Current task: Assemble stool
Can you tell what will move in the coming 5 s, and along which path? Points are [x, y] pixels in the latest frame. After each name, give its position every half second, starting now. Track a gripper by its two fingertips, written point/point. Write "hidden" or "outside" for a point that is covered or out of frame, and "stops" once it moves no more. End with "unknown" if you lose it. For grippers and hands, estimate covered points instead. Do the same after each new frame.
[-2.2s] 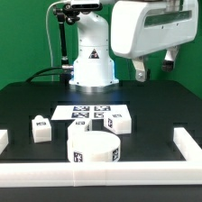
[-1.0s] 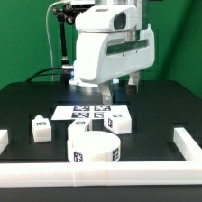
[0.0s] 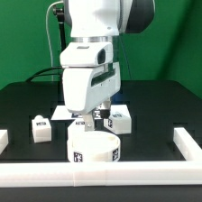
round white stool seat: [94, 148] [94, 148] [94, 148] [94, 148] [93, 148] [92, 149] [110, 150] [143, 153] [155, 153] [158, 153] [160, 153]
gripper: [91, 129]/[103, 119] [96, 137]/[106, 126] [95, 142]/[105, 130] [94, 146]/[104, 133] [98, 140]/[100, 138] [99, 139]/[100, 139] [112, 140]/[112, 140] [148, 143]/[148, 142] [163, 146]/[163, 145] [161, 150]/[163, 142] [153, 123]/[159, 114]

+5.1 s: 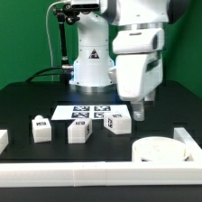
gripper: [145, 119]/[152, 111] [111, 113]/[123, 106] [109, 116]/[127, 109] [107, 114]/[134, 109] [108, 119]/[138, 115] [108, 117]/[137, 113] [111, 117]/[139, 113] [108, 122]/[136, 119] [108, 119]/[135, 116] [106, 122]/[132, 119] [107, 126]/[133, 122]

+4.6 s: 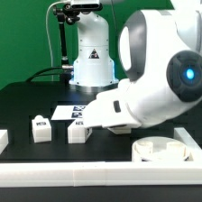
white stool leg: [117, 122] [117, 122] [120, 122] [128, 112] [137, 102] [143, 99] [147, 104] [150, 101] [150, 106] [151, 107] [152, 114]
gripper: [107, 124]/[133, 120] [108, 127]/[132, 123] [115, 127]/[127, 124] [123, 116]/[137, 113] [131, 109]/[145, 105] [137, 102]/[152, 99] [140, 102]/[156, 100] [143, 97]/[160, 95] [143, 98]/[159, 97] [144, 98]/[161, 97] [146, 104]/[163, 104]

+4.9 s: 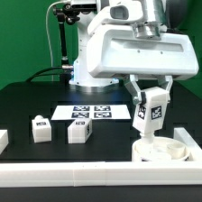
white stool leg: [151, 113] [157, 118] [165, 124] [167, 127] [167, 128] [165, 132] [165, 135] [166, 135] stops
gripper: [144, 103]/[161, 103] [150, 108]/[166, 108] [161, 113]/[177, 112] [163, 117]/[178, 116] [161, 118]/[176, 117] [158, 123]/[174, 122] [158, 127]/[173, 126] [150, 127]/[179, 125] [151, 109]/[182, 108] [153, 110]/[183, 109] [160, 113]/[189, 107]

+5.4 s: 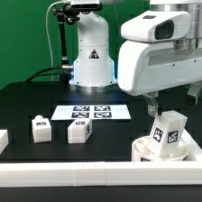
round white stool seat: [160, 152] [160, 152] [160, 152] [160, 152] [160, 152] [160, 152] [158, 153] [155, 152] stops
gripper: [159, 114]/[187, 106] [162, 116]/[187, 109] [170, 119]/[176, 110] [176, 120]/[166, 110] [184, 125]/[157, 115] [180, 129]/[150, 118] [171, 127]/[155, 121] [167, 127]/[156, 120] [163, 127]/[160, 120] [160, 126]/[163, 121] [155, 125]/[167, 121]

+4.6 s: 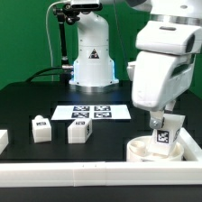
round white stool seat: [155, 152] [156, 152] [157, 152] [158, 153] [159, 153] stops
white stool leg: [167, 135] [168, 136] [169, 136] [171, 137] [174, 138] [176, 138] [176, 137] stops
gripper: [158, 126]/[164, 121] [155, 125]/[169, 121] [157, 124]/[175, 122] [157, 125]/[178, 125] [164, 124]/[184, 127] [171, 124]/[190, 127] [175, 123]/[188, 128] [180, 123]/[187, 129] [181, 118]/[192, 129] [182, 112]/[197, 121] [174, 112]/outside

